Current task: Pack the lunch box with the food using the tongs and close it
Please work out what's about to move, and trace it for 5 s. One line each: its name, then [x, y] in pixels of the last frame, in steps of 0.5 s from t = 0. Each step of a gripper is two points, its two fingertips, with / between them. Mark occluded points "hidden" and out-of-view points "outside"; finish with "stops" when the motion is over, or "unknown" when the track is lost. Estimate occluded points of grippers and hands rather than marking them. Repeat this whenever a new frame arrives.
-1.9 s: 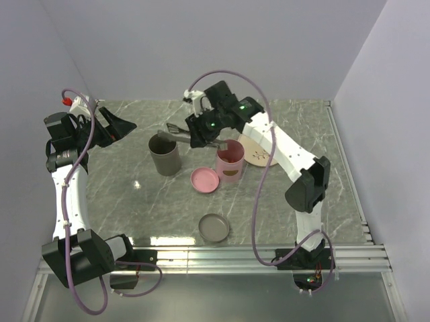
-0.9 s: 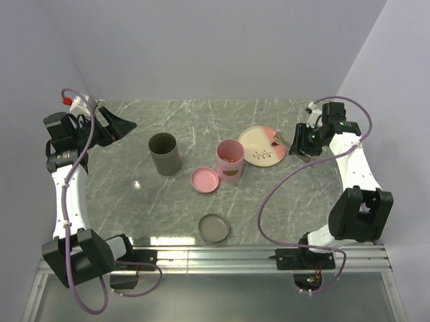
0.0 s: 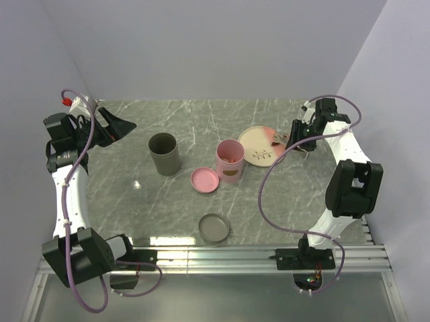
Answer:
metal tongs: [291, 144] [290, 142] [285, 142] [282, 146] [282, 148] [283, 144] [264, 126] [222, 116] [198, 137] [191, 143] [211, 128]
dark red curled food piece: [276, 141] [275, 141] [268, 142] [264, 142] [265, 142] [267, 138] [238, 117] [188, 105] [165, 133] hidden hidden
robot's right gripper: [287, 149]/[295, 151] [284, 147]/[292, 149] [276, 148]/[284, 149] [278, 151]/[285, 152] [278, 155]/[284, 156] [283, 151]/[288, 152] [277, 126]/[282, 125] [221, 122]/[225, 119] [197, 145]/[200, 142] [191, 151]/[196, 147] [196, 143]/[202, 138]

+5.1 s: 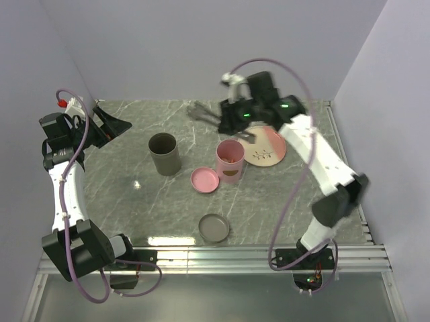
metal tongs: [220, 123] [274, 126] [273, 136] [272, 145] [269, 151] stops
robot's left gripper: [118, 133]/[130, 124] [117, 132]/[130, 123] [118, 134]/[131, 126] [118, 134]/[131, 126] [118, 134]/[131, 126] [119, 135]/[132, 127] [118, 132]/[131, 124] [118, 130]/[133, 129] [164, 164]/[167, 188] [174, 170]/[175, 196] [174, 166]/[180, 189]
robot's right gripper: [217, 131]/[225, 126] [279, 141]/[287, 139] [277, 151]/[285, 149] [273, 155]/[280, 153] [268, 158]/[278, 154] [267, 163]/[281, 156] [270, 155]/[286, 146] [275, 143]/[293, 130] [272, 167]/[288, 154] [248, 221]/[249, 198] [230, 244]/[224, 223]

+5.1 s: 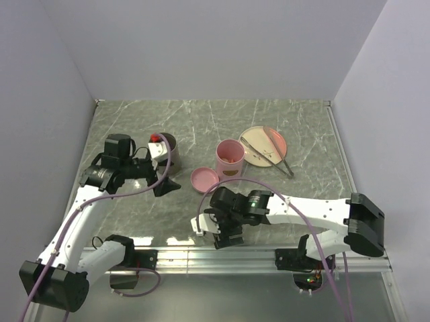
grey lid with brown strap: [214, 227] [214, 227] [208, 218] [199, 176] [200, 156] [199, 143] [200, 137] [200, 134] [197, 137] [198, 139] [189, 138]
robot's left gripper: [173, 164]/[180, 186] [172, 156]/[182, 175] [171, 153]/[182, 170] [167, 139]/[179, 155] [164, 126]/[175, 148] [174, 135]/[184, 160] [179, 127]/[187, 148] [189, 128]/[194, 144] [189, 127]/[194, 140] [191, 133]/[191, 134] [184, 132]/[184, 133]
robot's right gripper: [226, 243]/[219, 223] [222, 249]/[217, 238] [217, 240]/[217, 240] [198, 188]/[198, 188] [204, 160]/[204, 160] [202, 144]/[202, 144] [204, 129]/[204, 129] [205, 125]/[205, 125] [200, 129]/[200, 129] [201, 131]/[201, 131] [205, 131]/[205, 135]

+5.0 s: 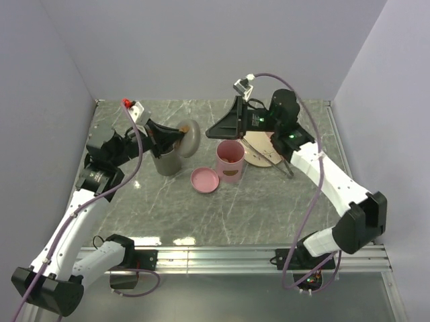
grey lid with brown strap: [188, 138] [167, 135] [162, 141] stops
robot's left gripper: [182, 132]/[182, 132] [166, 127]/[166, 127] [161, 134]/[162, 134] [162, 136]/[162, 137] [163, 137]/[163, 137] [164, 138]/[164, 138] [164, 138]/[166, 139] [162, 123]/[177, 133] [193, 152]/[192, 171] [204, 182]/[200, 195] [204, 188]/[200, 199]
robot's right gripper: [206, 132]/[208, 134] [240, 143]/[258, 130] [259, 141]/[279, 128] [256, 143]/[275, 129] [255, 143]/[273, 130] [255, 144]/[273, 131] [254, 145]/[272, 132] [254, 146]/[272, 133] [259, 144]/[276, 136] [267, 144]/[287, 137] [271, 141]/[291, 133]

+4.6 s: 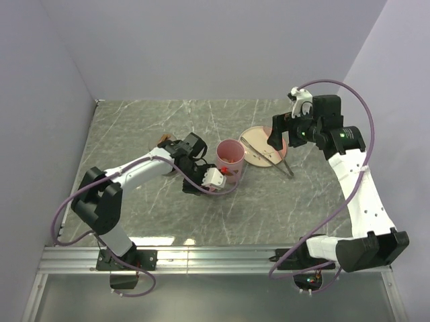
pink lid with brown strap: [205, 180] [205, 180] [205, 170] [206, 145] [201, 113] [196, 93] [196, 93] [195, 95] [197, 98] [199, 100] [203, 101]
robot's left gripper: [205, 182]/[200, 195] [202, 192]/[200, 199] [203, 195]/[203, 195] [213, 178]/[213, 178] [202, 115]/[202, 115] [196, 93]/[196, 93] [195, 92]/[195, 92] [197, 94]/[197, 94] [199, 97]/[199, 97] [200, 99]/[200, 99] [199, 103]/[199, 104]
robot's right gripper: [269, 141]/[289, 134] [271, 141]/[291, 133] [272, 140]/[292, 132] [270, 132]/[289, 124] [261, 100]/[270, 98] [240, 94]/[238, 98] [213, 98]/[211, 102] [204, 101]/[203, 103] [207, 100]/[206, 101] [202, 105]/[202, 105] [204, 106]/[204, 106]

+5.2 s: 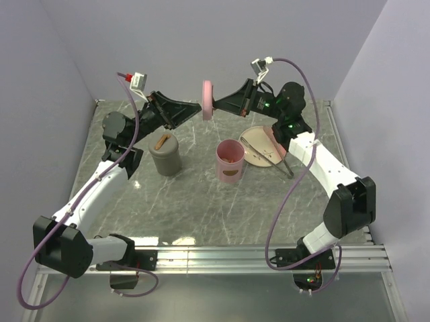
pink lid with brown strap: [208, 101] [228, 95] [230, 132] [230, 141] [229, 147] [231, 148] [232, 149] [231, 149] [231, 150] stops
robot's left gripper: [199, 105]/[200, 106] [176, 96]/[189, 99] [162, 106]/[181, 113] [161, 107]/[181, 114] [161, 107]/[181, 114] [161, 108]/[181, 115] [162, 108]/[181, 115] [162, 108]/[181, 114] [161, 112]/[180, 117] [144, 120]/[162, 116] [128, 122]/[140, 114]
robot's right gripper: [213, 103]/[213, 103] [236, 97]/[236, 97] [236, 131]/[236, 131] [235, 141]/[235, 141] [232, 146]/[232, 146] [235, 146]/[235, 146] [237, 146]/[237, 146] [233, 148]/[233, 148] [232, 150]/[232, 150] [232, 150]/[232, 150] [225, 152]/[229, 147]

